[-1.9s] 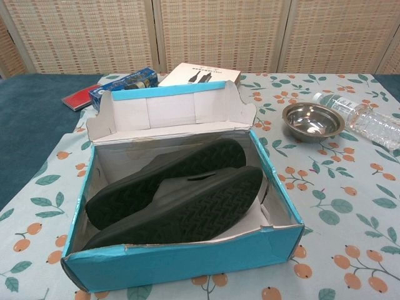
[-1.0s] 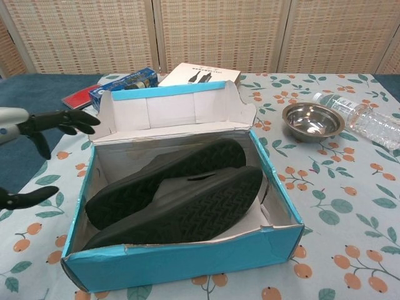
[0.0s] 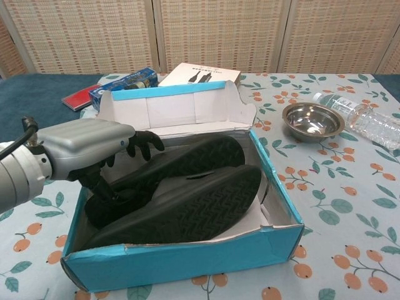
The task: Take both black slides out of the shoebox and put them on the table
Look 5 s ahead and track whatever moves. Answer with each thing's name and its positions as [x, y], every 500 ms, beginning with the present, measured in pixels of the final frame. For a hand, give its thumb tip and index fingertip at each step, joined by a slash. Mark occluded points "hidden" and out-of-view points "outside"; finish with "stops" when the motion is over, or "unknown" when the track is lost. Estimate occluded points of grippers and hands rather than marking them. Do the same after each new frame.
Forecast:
black slide sandal: [165, 178] [166, 181] [169, 176] [170, 144] [122, 100] [47, 62] [8, 77] [9, 114] [24, 130] [31, 147] [36, 159]
black slide sandal: [176, 212] [176, 212] [175, 211] [177, 203] [168, 189] [166, 186] stops
turquoise shoebox: [179, 191] [179, 191] [178, 191] [181, 181] [177, 175] stops
left robot hand: [141, 194]/[163, 149] [133, 206]/[154, 163] [139, 198]/[150, 160] [146, 151]/[149, 122] [97, 104]/[97, 75] outside outside outside outside [0, 167]/[6, 109] [15, 162]/[36, 104]

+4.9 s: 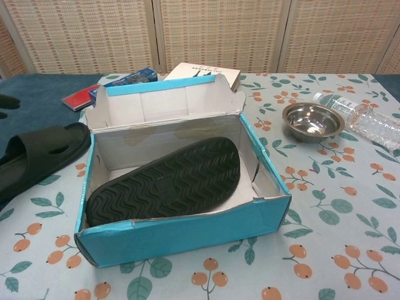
black slide sandal: [166, 186] [166, 186] [166, 186] [164, 186] [161, 188] [160, 209] [165, 203] [106, 115] [49, 43] hidden [5, 119]
turquoise shoebox: [176, 174] [176, 174] [176, 174] [175, 174] [172, 174] [175, 194] stops
left robot hand: [0, 159]/[19, 102] [75, 173]/[103, 113] [129, 186]/[160, 127] [137, 196]/[165, 145] [127, 204]/[154, 163] [136, 207]/[155, 179] [151, 187]/[171, 165] [75, 95]/[86, 73] [14, 22]/[19, 0] outside outside

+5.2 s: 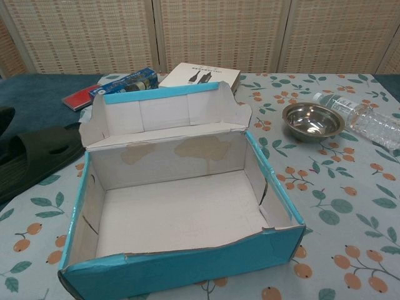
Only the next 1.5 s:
black slide sandal: [36, 159] [36, 163] [36, 173] [36, 173]
black slide sandal: [5, 119] [8, 130] [12, 137] [15, 136]

